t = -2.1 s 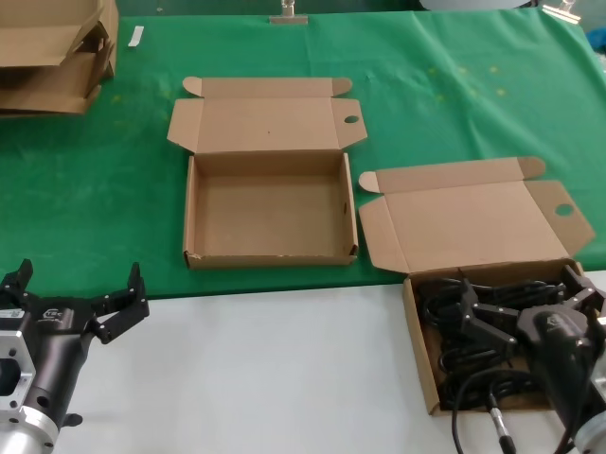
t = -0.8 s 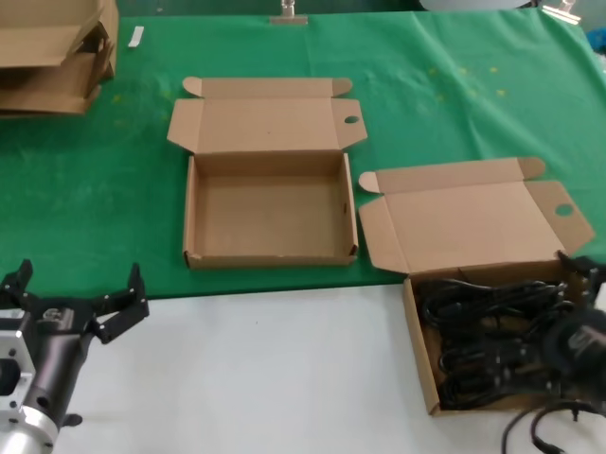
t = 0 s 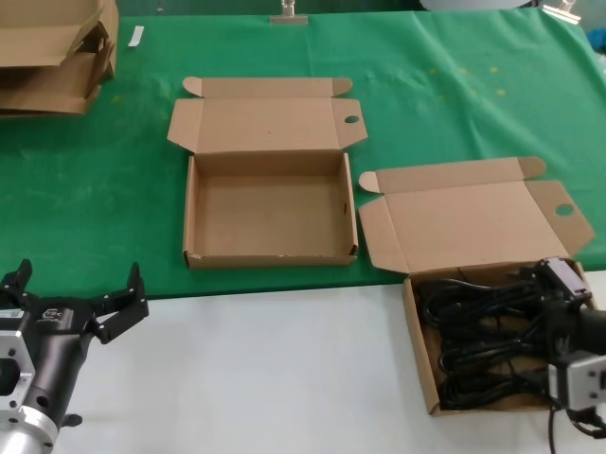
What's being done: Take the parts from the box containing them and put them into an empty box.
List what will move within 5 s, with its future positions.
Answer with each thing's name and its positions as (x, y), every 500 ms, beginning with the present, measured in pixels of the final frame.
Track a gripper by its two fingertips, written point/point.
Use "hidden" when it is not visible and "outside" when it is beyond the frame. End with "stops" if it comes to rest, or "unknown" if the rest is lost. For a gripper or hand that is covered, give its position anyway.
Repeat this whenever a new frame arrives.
bundled black power cable: (504, 352) (504, 352) (504, 351) (501, 347) (492, 334) (486, 287) (377, 195) (288, 167) (260, 188) (242, 205) (241, 209)
robot's right gripper: (523, 374)/(515, 277) (516, 377)/(506, 281) (507, 381)/(497, 298) (488, 365)/(482, 306) (457, 343)/(455, 318) (457, 313)/(456, 297) (337, 183)/(338, 166) (215, 185)/(215, 170) (216, 193)/(214, 177) (257, 199)/(258, 170) (351, 185)/(381, 123)

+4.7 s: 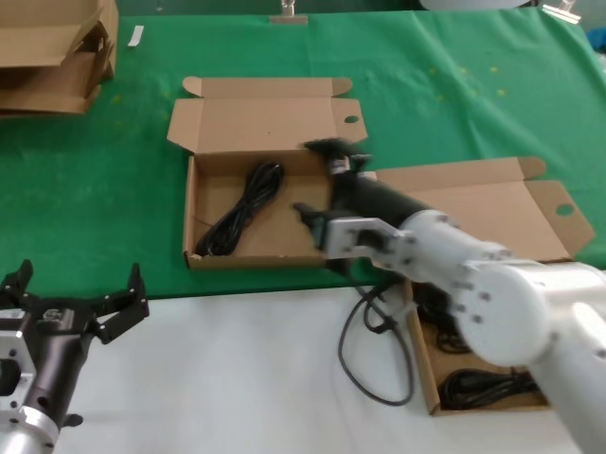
robot's right gripper: (299, 195)/(307, 152) (349, 197)/(387, 126) (357, 220)/(419, 146) (378, 235)/(457, 173) (409, 251)/(499, 207) (448, 271)/(544, 247) (470, 283)/(568, 269) stops

